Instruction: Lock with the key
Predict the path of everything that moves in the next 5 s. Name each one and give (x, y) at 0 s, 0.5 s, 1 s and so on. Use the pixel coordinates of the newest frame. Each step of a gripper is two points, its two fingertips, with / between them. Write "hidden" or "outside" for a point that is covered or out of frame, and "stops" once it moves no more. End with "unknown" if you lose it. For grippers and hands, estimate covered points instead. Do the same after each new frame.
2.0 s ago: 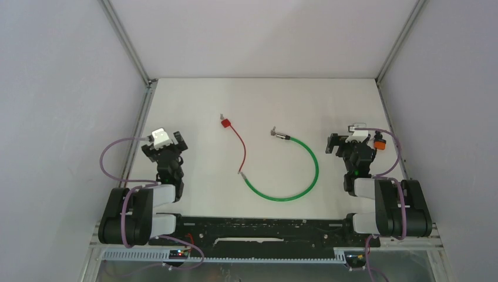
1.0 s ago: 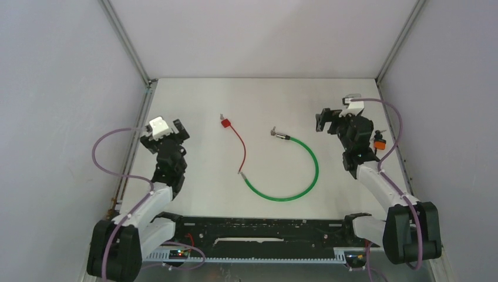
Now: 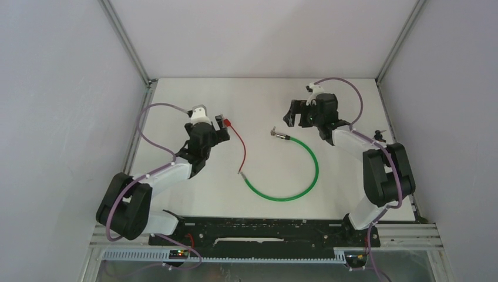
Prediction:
green cable lock: (283, 167) (283, 167) (283, 168) (284, 173) (283, 175) (283, 175) (278, 172) (268, 168) stops
robot's left gripper: (206, 132)/(225, 127) (214, 133)/(233, 131) (215, 132)/(234, 130) (216, 133)/(235, 131) (216, 133)/(236, 131) (216, 133)/(236, 131) (217, 132)/(236, 130) (215, 130)/(234, 128) (231, 127)/(247, 123) (230, 130)/(240, 126) (225, 131)/(234, 127)
robot's right gripper: (284, 119)/(301, 117) (271, 137)/(290, 132) (286, 135)/(302, 135) (282, 140)/(300, 140) (274, 145)/(291, 141) (275, 150)/(291, 142) (282, 145)/(289, 143) (284, 145)/(292, 142) (283, 145)/(296, 142) (290, 138)/(303, 138) (289, 137)/(302, 137)

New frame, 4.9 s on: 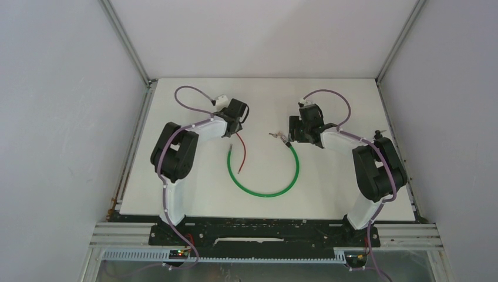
red cable lock: (236, 140) (236, 140) (236, 140) (235, 141) (235, 141) (237, 143) (239, 144) (241, 145) (245, 144) (249, 145) (250, 147)
robot's left gripper: (226, 131)/(234, 128) (232, 128)/(238, 125) (232, 129)/(239, 126) (230, 129)/(234, 127) (235, 128)/(235, 128) (246, 125)/(246, 125) (243, 131)/(243, 131) (245, 130)/(245, 130) (251, 129)/(251, 129) (247, 129)/(255, 128) (218, 123)/(229, 120)
robot's right gripper: (289, 137)/(302, 137) (289, 137)/(302, 137) (290, 136)/(302, 136) (289, 136)/(302, 136) (289, 137)/(302, 137) (275, 137)/(289, 133) (262, 141)/(271, 135) (253, 144)/(260, 139) (248, 146)/(253, 143) (252, 146)/(252, 146) (253, 149)/(253, 149)

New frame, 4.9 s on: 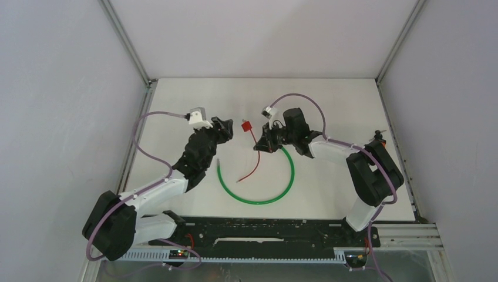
red cable lock: (250, 146) (249, 156) (251, 157) (263, 151) (277, 146) (273, 143) (270, 147) (269, 151) (269, 152) (270, 157) (272, 162)
robot's left gripper: (220, 123)/(231, 120) (232, 126)/(242, 127) (247, 126)/(247, 126) (249, 126)/(249, 126) (259, 127)/(260, 128) (244, 129)/(253, 132) (237, 128)/(248, 133) (241, 133)/(253, 142) (247, 136)/(257, 149) (250, 145)/(257, 157) (253, 150)/(258, 163)
robot's right gripper: (254, 148)/(254, 148) (251, 155)/(251, 155) (252, 158)/(253, 158) (266, 149)/(266, 149) (279, 142)/(280, 142) (276, 139)/(277, 139) (266, 143)/(267, 143) (265, 143)/(265, 143) (265, 146)/(265, 146) (265, 152)/(265, 152) (269, 159)/(269, 158)

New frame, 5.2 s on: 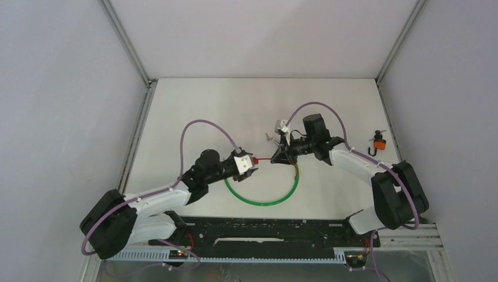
red cable lock: (273, 164) (274, 167) (274, 165) (274, 161) (275, 156) (276, 153) (281, 153) (285, 153) (283, 160) (281, 167) (281, 165)
robot's left gripper: (253, 156)/(258, 168) (254, 159)/(258, 173) (259, 164)/(260, 168) (262, 164)/(263, 168) (261, 158)/(263, 162) (260, 154)/(262, 158) (259, 145)/(267, 167) (258, 148)/(266, 170) (262, 153)/(267, 174) (263, 158)/(266, 173) (265, 163)/(267, 171)
robot's right gripper: (270, 161)/(270, 160) (269, 168)/(269, 167) (270, 166)/(270, 166) (270, 166)/(271, 158) (276, 156)/(279, 149) (282, 148)/(282, 148) (287, 142)/(288, 142) (291, 149)/(291, 149) (288, 156)/(289, 155) stops

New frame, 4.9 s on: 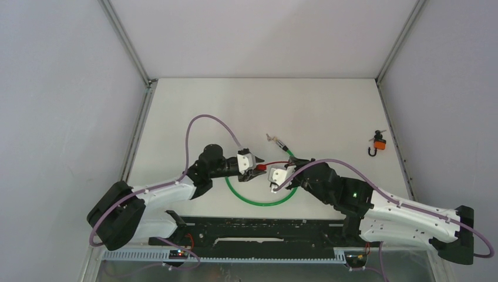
red cable lock: (282, 166) (280, 160) (278, 154) (276, 150) (275, 148) (273, 147) (271, 146) (263, 147) (257, 148) stops
robot's left gripper: (265, 162)/(266, 172) (268, 164)/(268, 167) (261, 151)/(262, 154) (258, 151)/(260, 153) (258, 151)/(260, 154) stops
robot's right gripper: (289, 158)/(289, 158) (289, 157)/(289, 157) (286, 151)/(288, 145) (289, 147)/(291, 141) (293, 140)/(295, 136) (294, 137)/(294, 137) (279, 135)/(279, 135) (262, 139)/(262, 139) stops

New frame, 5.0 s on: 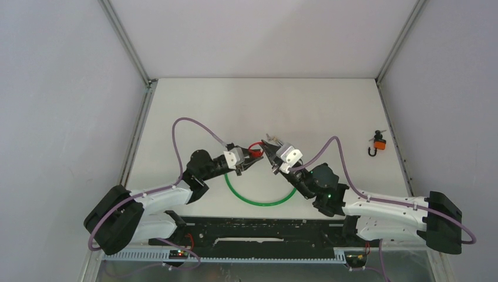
robot's left gripper: (262, 152)/(263, 156) (261, 155)/(263, 158) (262, 155)/(263, 158) (262, 156)/(264, 159) (263, 157)/(264, 160) (263, 158)/(264, 161) (262, 156)/(263, 159) (261, 156)/(263, 159) (260, 158)/(261, 161) (257, 162)/(258, 165) (256, 163)/(257, 166)
robot's right gripper: (259, 142)/(259, 142) (265, 144)/(265, 144) (266, 143)/(266, 143) (260, 143)/(260, 143) (259, 143)/(259, 143) (258, 140)/(259, 140) (259, 142)/(259, 142) (264, 149)/(264, 149) (261, 149)/(261, 149) (257, 153)/(257, 153) (260, 151)/(261, 151)

